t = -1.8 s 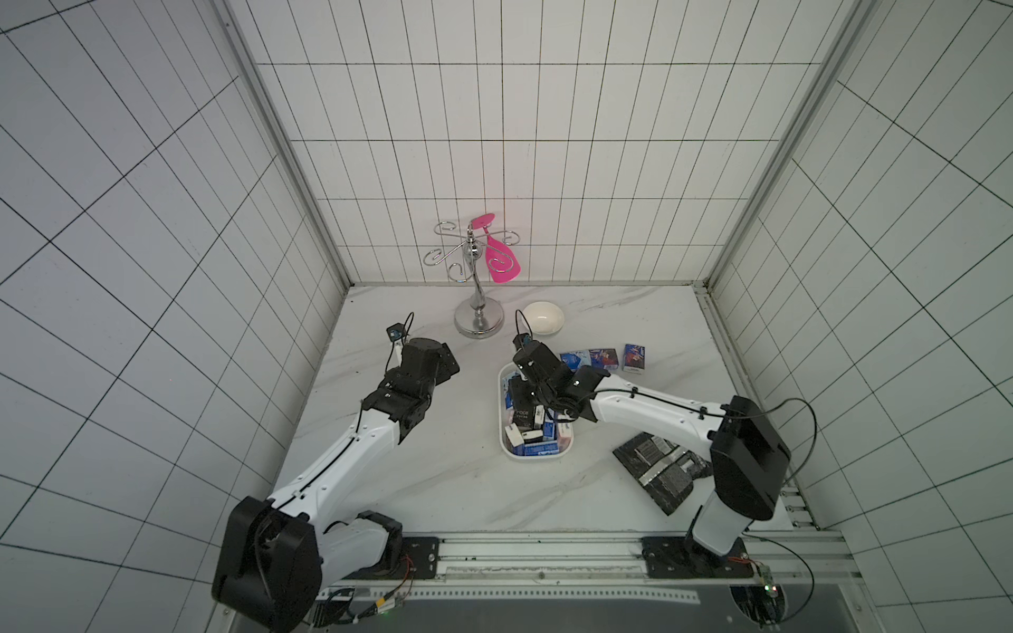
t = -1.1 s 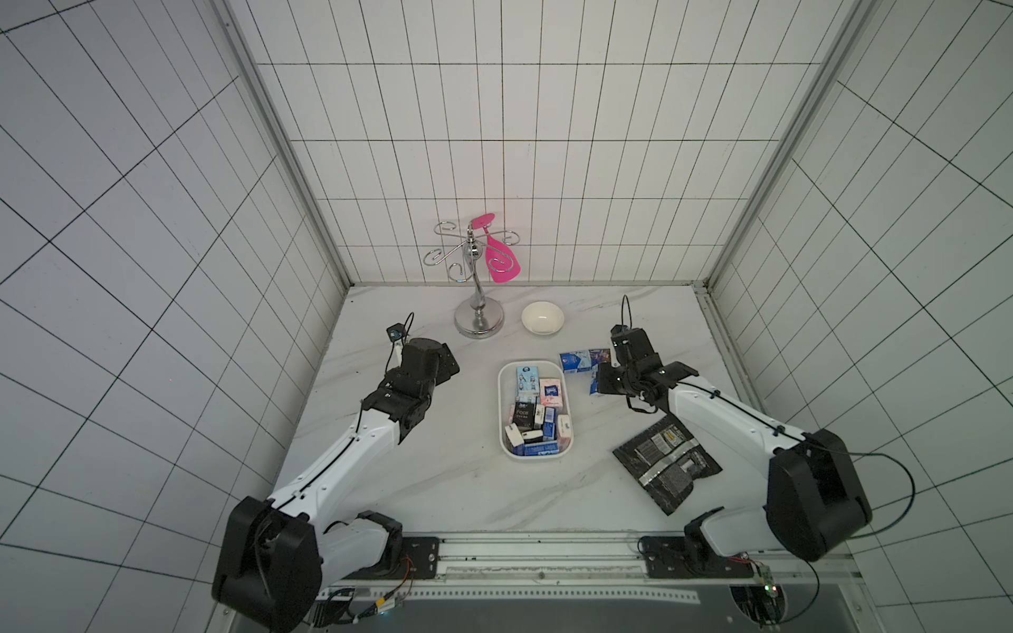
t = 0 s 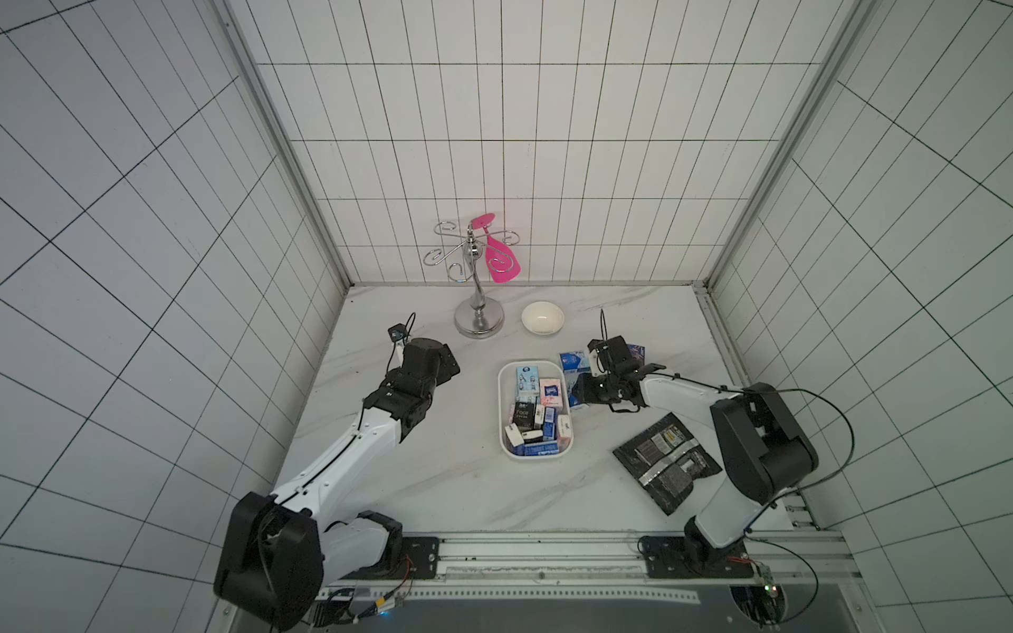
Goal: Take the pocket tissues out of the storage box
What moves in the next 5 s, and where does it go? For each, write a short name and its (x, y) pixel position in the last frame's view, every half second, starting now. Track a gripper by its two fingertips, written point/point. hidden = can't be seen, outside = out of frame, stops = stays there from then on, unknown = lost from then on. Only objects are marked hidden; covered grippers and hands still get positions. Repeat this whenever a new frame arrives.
robot's right gripper: (573, 392)/(584, 393) (580, 393)/(597, 393) (556, 395)/(574, 390) (521, 435)/(539, 421) (511, 443)/(529, 428) (507, 446)/(524, 431) (504, 446)/(518, 433) (508, 443)/(516, 436) (511, 427)/(518, 422) (554, 375)/(561, 373) (618, 364)/(625, 363)

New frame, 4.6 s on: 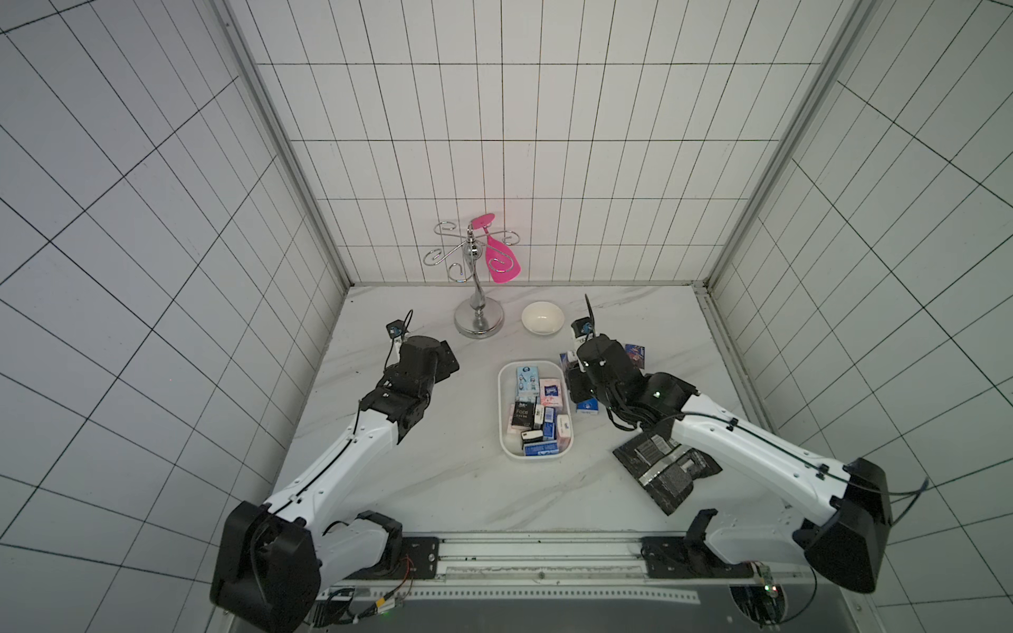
robot's right gripper: (570, 367)/(577, 364) (617, 368)/(625, 367) (608, 385)/(618, 382) (596, 390)/(614, 386) (573, 384)/(591, 379) (545, 411)/(564, 402) (546, 416)/(566, 409) (552, 424)/(571, 418) (552, 429)/(568, 423) (555, 427)/(564, 424) (586, 375)/(595, 373)

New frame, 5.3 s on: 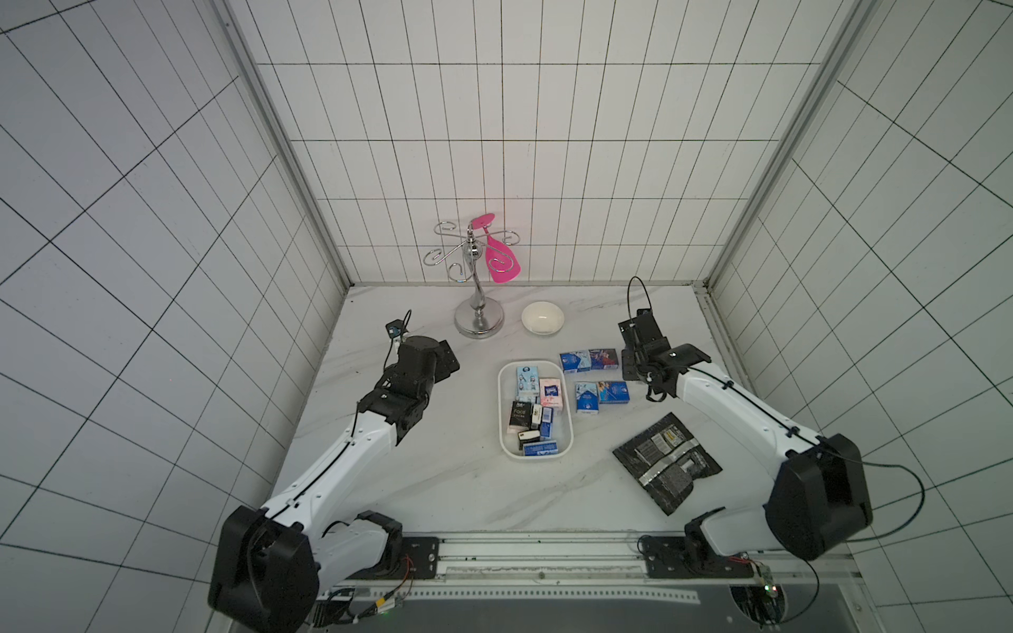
robot's right gripper: (639, 362)/(649, 361) (648, 377)/(656, 377) (636, 378)/(650, 377) (632, 380)/(647, 378) (593, 364)/(610, 361) (527, 374)/(545, 367) (515, 371)/(536, 365) (516, 379)/(538, 374) (519, 377)/(533, 374) (519, 365)/(532, 362) (570, 328)/(583, 328)

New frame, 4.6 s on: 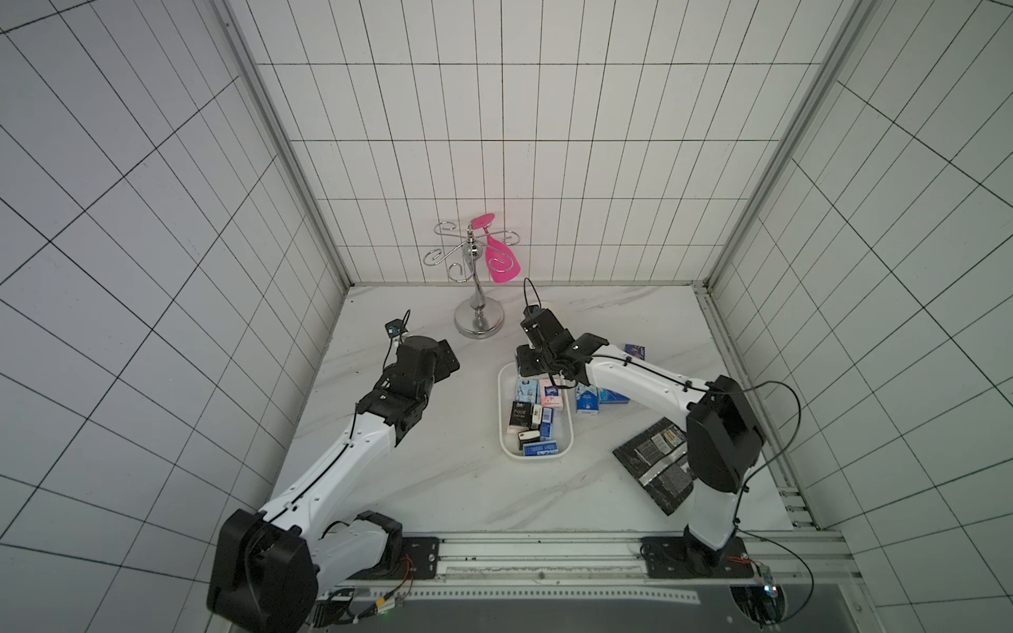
robot's right gripper: (520, 358)/(533, 356) (579, 325)/(591, 325) (584, 313)/(595, 314) (572, 325)/(583, 326) (568, 328)/(584, 330) (575, 295)/(595, 297) (538, 375)/(558, 369) (530, 420)/(549, 414) (529, 420)/(545, 415) (528, 417)/(541, 414) (533, 410)/(541, 407)

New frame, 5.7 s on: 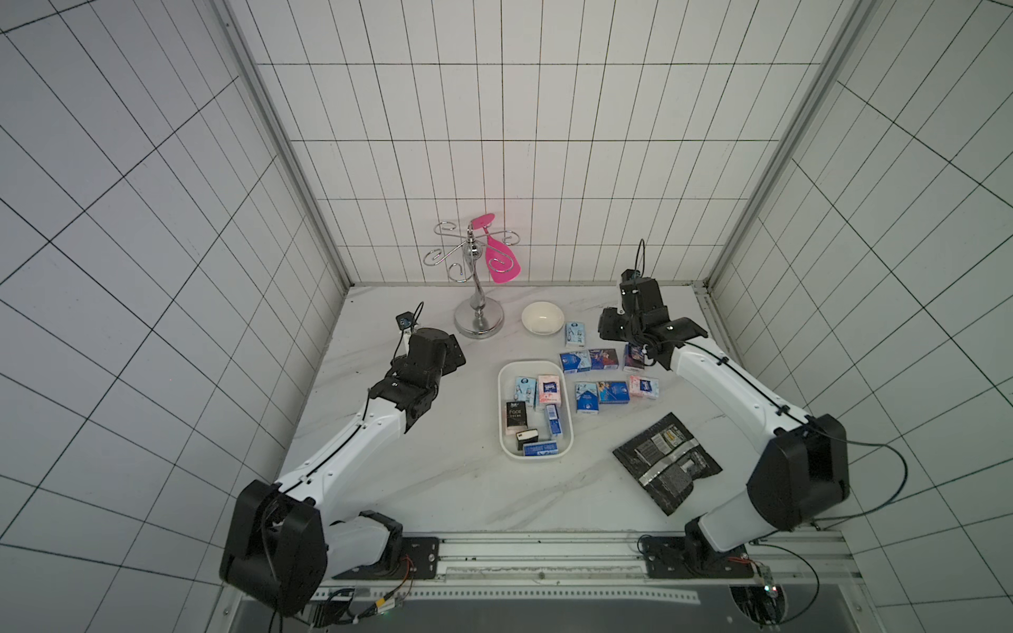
robot's right gripper: (603, 320)/(610, 321) (602, 317)/(609, 316) (599, 328)/(607, 327) (593, 331)/(607, 328) (591, 332)/(605, 329) (590, 334)/(605, 332) (564, 335)/(582, 330) (529, 388)/(549, 381) (532, 390)/(555, 386) stops

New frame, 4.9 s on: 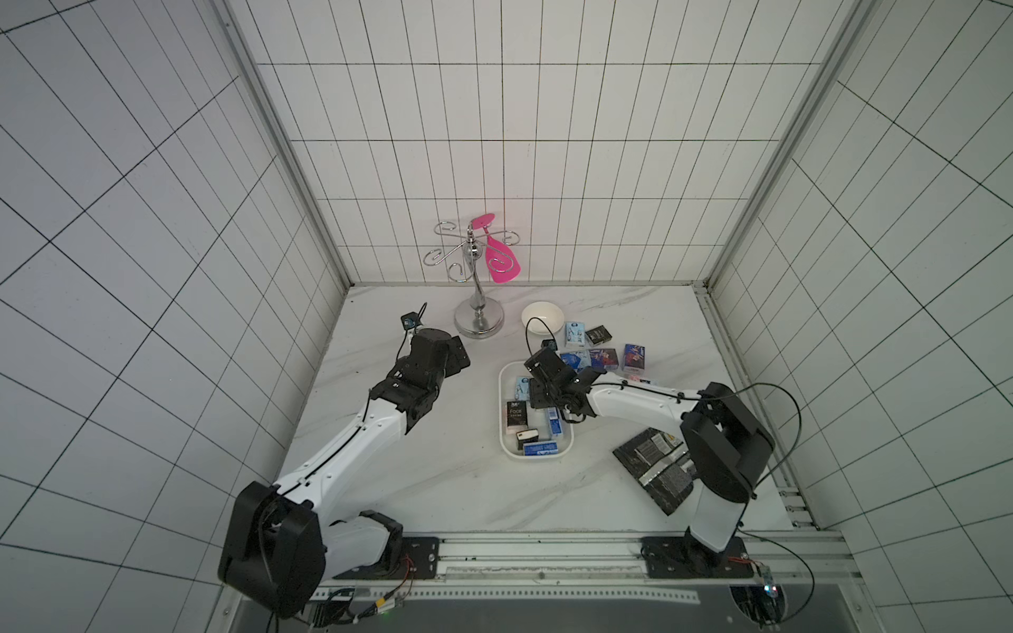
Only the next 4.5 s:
robot's right gripper: (535, 390)/(558, 388) (536, 391)/(551, 390) (537, 381)/(551, 379) (588, 336)/(602, 337) (610, 316)/(623, 317) (617, 319)/(630, 321) (613, 329)/(627, 331) (612, 325)/(630, 327) (572, 330)/(593, 327) (542, 402)/(562, 394)

